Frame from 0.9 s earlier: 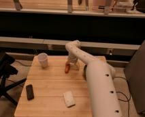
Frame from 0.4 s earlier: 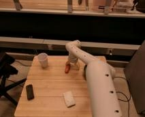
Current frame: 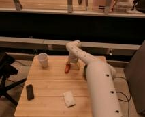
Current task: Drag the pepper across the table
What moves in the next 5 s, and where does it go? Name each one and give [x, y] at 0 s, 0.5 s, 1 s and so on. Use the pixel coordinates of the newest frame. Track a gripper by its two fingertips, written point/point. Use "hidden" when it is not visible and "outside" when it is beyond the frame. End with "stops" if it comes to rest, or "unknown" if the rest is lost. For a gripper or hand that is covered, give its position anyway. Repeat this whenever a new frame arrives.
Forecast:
red pepper: [68, 68] [68, 69] [68, 69] [70, 70] [71, 71] stops
robot's right gripper: [78, 69]/[68, 66] [78, 69]/[68, 66] [78, 69]/[69, 66] [76, 68]/[72, 67] [78, 69]/[71, 67] [75, 68]/[74, 67] [75, 68]/[75, 68] stops

